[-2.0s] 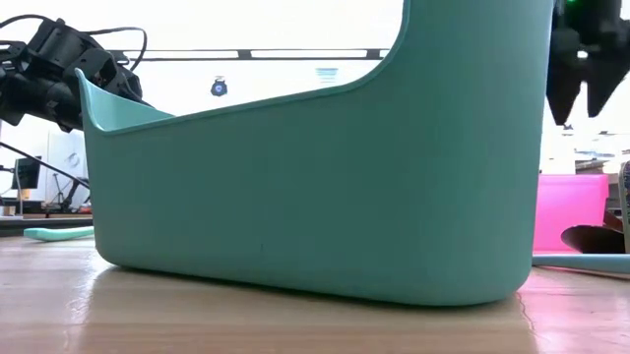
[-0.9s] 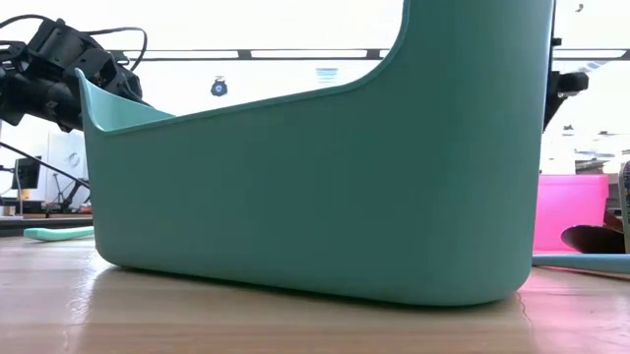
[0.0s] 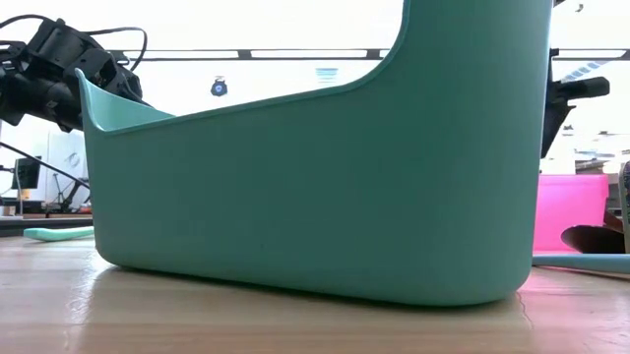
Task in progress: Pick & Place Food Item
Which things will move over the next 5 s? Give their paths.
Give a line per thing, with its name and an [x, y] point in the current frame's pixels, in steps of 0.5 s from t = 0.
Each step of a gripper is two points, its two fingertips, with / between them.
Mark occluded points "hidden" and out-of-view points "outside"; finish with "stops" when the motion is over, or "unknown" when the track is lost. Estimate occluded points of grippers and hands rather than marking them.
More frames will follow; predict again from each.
brown snack bag: [589, 228] [589, 228] [589, 228] [589, 228] [589, 228] [587, 227] [580, 225] [571, 216] hidden hidden [428, 71]
pink plastic container: [563, 213] [563, 213] [563, 213] [563, 213] [564, 213] [555, 209] [551, 208] [550, 212] stops
robot's right gripper: [527, 159]/[539, 157] [536, 168]/[565, 160] [557, 195]/[586, 185] [570, 209]/[599, 199] [570, 221]/[598, 210] [576, 220]/[590, 215] [581, 218]/[581, 218] [576, 212]/[576, 212] [545, 189]/[545, 189] [485, 134]/[485, 134] [405, 60]/[405, 60]

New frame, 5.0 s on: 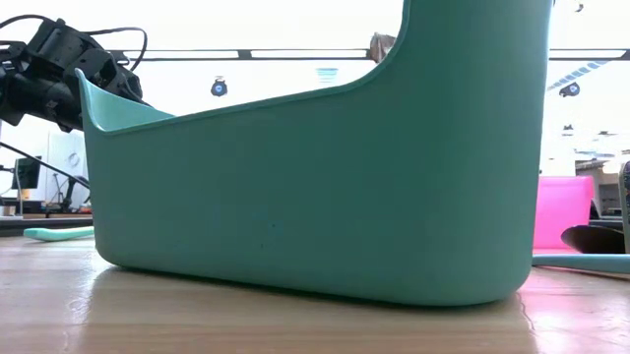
brown snack bag: [428, 71] [399, 54] [370, 37] [346, 29] [341, 56] [340, 57] hidden hidden hidden hidden hidden
robot's right gripper: [405, 60]/[405, 60] [401, 34]/[401, 34] [391, 34]/[391, 34] [360, 33]/[360, 34] [377, 47]/[377, 48] [387, 37]/[387, 37] [376, 22]/[382, 55] [357, 0]/[369, 47] outside/[456, 20] outside/[574, 7] outside

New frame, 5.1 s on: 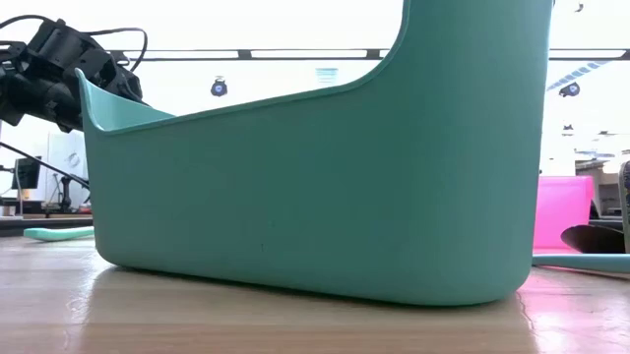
red and dark snack box: [628, 208] [628, 208] [628, 208] [628, 208] [628, 208] [628, 207] [623, 178] [608, 107] [594, 36] [518, 19] [427, 16]
robot's right gripper: outside outside outside outside outside outside outside outside outside outside outside/[443, 21]

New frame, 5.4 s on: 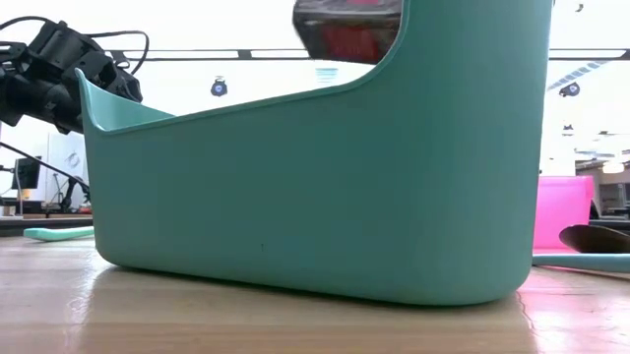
red and dark snack box: [354, 14] [339, 49] [324, 85] [309, 120] [299, 140] stops
robot's right gripper: outside/[415, 35] [344, 22]/[352, 78] [321, 64]/[337, 119] [315, 50]/[336, 119] [316, 10]/[329, 87] [308, 9]/[318, 57] outside/[299, 31] outside outside outside/[340, 14] [437, 41]/[447, 76]

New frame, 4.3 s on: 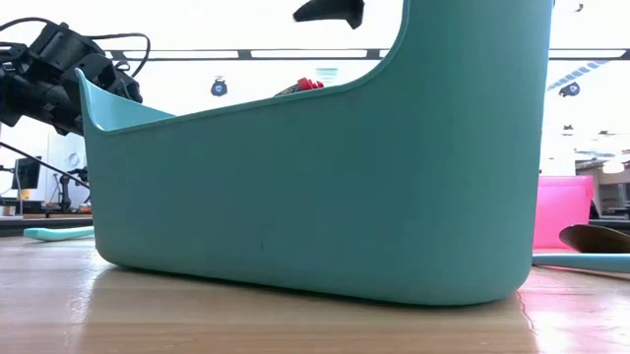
robot's right gripper: outside/[306, 20] [392, 0]/[398, 41] [489, 64]/[514, 94] [579, 104]/outside outside outside outside outside outside outside outside

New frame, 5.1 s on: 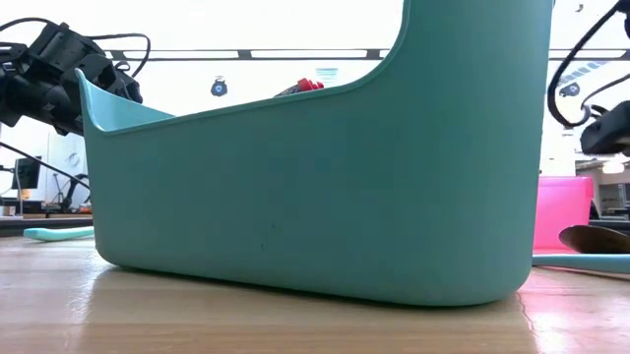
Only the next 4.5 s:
robot's right gripper: outside outside [545, 106]/[546, 106] [486, 130]/[487, 130] [491, 178]/[491, 178] [489, 206]/[490, 206] [483, 206]/[492, 207] [479, 200]/[497, 201] [508, 141]/[529, 146] [600, 128]/outside

